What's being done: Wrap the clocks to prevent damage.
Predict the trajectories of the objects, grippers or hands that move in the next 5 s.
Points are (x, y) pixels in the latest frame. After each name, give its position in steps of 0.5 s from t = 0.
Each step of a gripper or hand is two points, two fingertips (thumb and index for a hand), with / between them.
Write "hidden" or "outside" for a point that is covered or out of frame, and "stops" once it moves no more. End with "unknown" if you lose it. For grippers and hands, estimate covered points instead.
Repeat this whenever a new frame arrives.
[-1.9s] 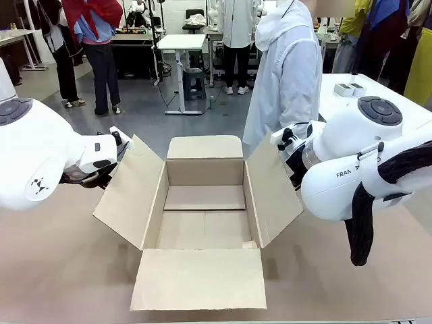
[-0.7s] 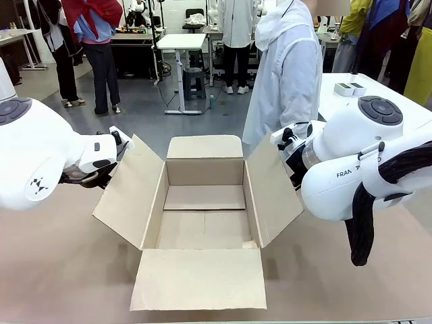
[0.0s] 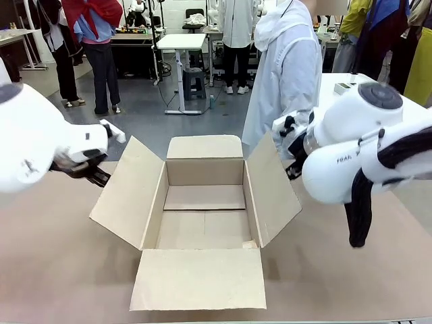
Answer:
small white clock: (344, 90) hidden hidden hidden hidden hidden (344, 90) (347, 89) (352, 91) (359, 99) (367, 106)
hand on the right: outside outside outside outside outside outside (337, 88)/(346, 86) (340, 88)/(351, 85) (345, 91)/(357, 87) (352, 97)/(364, 93) (358, 102)/(371, 100)
robot's left gripper: (121, 195)/(100, 182) (56, 148)/(32, 134) (38, 133)/(15, 117) (40, 138)/(18, 120) (22, 123)/outside (22, 124)/outside (23, 122)/(23, 104) outside outside outside outside/(0, 109)
robot's right gripper: (300, 172)/(277, 186) (301, 103)/(274, 117) (302, 92)/(275, 112) (302, 93)/(274, 111) (348, 96)/(321, 117) (349, 96)/(322, 118) (323, 110)/(309, 125) (353, 133)/(355, 146) (337, 134)/(337, 147) (381, 125)/(384, 142) (408, 122)/(414, 142)

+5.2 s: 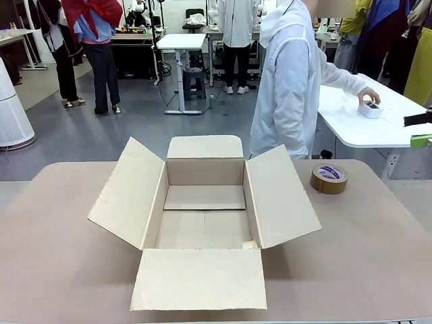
small white clock: hidden hidden hidden (359, 88) (366, 85) (381, 91) (387, 104) (385, 109) stops
hand on the right: (361, 105)/(374, 103) (357, 99)/(370, 97) (354, 94)/(365, 91) (353, 89)/(363, 85) (361, 86)/(371, 81) (375, 92)/(386, 87) (380, 103)/(391, 100) (376, 100)/(387, 101) (365, 86)/(373, 88) outside outside
robot's left gripper: outside outside outside outside outside outside outside (2, 107)/(3, 107) (73, 120)/(73, 120) (83, 130)/(84, 130) (88, 130)/(88, 130)
robot's right gripper: (404, 123)/(410, 142) (400, 123)/(405, 141) (397, 126)/(400, 138) (396, 132)/(398, 141) (393, 136)/(393, 137) (392, 137)/(392, 137) (392, 137)/(392, 137) (363, 106)/(363, 107) (287, 109)/(286, 109) (278, 149)/(278, 149) (280, 144)/(280, 145)

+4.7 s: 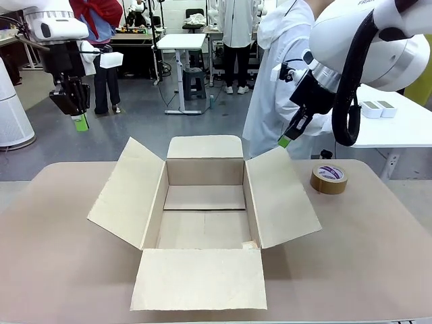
hand on the left: outside outside (368, 106)/(372, 111) (395, 102)/(399, 106) (409, 109)/(412, 114) (417, 121)/(417, 126) (427, 124)/(427, 130) outside outside outside (394, 130)/(396, 136)
robot's left gripper: (85, 131)/(85, 131) (108, 122)/(108, 122) (122, 122)/(122, 121) (109, 134)/(108, 134) (107, 139)/(107, 139) (114, 177)/(114, 177) (117, 189)/(117, 189) (119, 196)/(119, 196) (119, 214)/(119, 214) (120, 221)/(120, 221) (122, 225)/(121, 225)
robot's right gripper: (281, 145)/(281, 145) (267, 148)/(267, 148) (276, 168)/(275, 168) (268, 166)/(267, 167) (266, 167)/(266, 167) (273, 185)/(272, 185) (277, 194)/(277, 194) (278, 206)/(278, 206) (273, 212)/(273, 212) (270, 209)/(270, 209) (271, 208)/(271, 208)

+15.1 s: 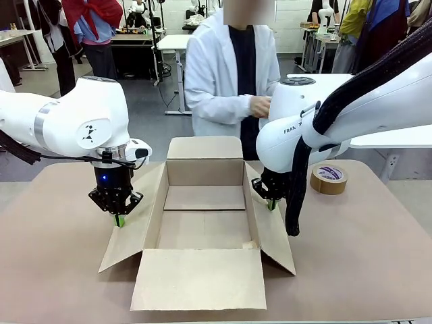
clear bubble wrap: hidden (227, 111) (217, 140) (206, 170) (203, 196) (203, 202) (204, 208) stops
hand on the left: (272, 100)/(275, 107) (213, 102)/(206, 113) (202, 128)/(192, 140) (191, 154)/(179, 168) (188, 173)/(174, 190) outside outside outside outside outside outside
hand on the right: outside (240, 100)/(248, 111) (231, 125)/(241, 139) (222, 151)/(235, 166) (217, 169)/(232, 186) outside outside outside outside outside outside
robot's left gripper: (122, 225)/(121, 225) (122, 225)/(121, 225) (122, 225)/(121, 225) (122, 225)/(121, 225) (122, 225)/(121, 225) (122, 225)/(121, 225) (122, 225)/(121, 225) (122, 225)/(121, 225) (121, 223)/(121, 223) (93, 186)/(93, 186) (65, 170)/(65, 170)
robot's right gripper: (271, 208)/(271, 208) (271, 208)/(271, 208) (271, 208)/(271, 208) (271, 208)/(271, 208) (271, 208)/(271, 208) (271, 208)/(271, 208) (271, 208)/(271, 208) (271, 208)/(271, 208) (272, 206)/(271, 206) (309, 181)/(308, 181) (342, 164)/(342, 164)

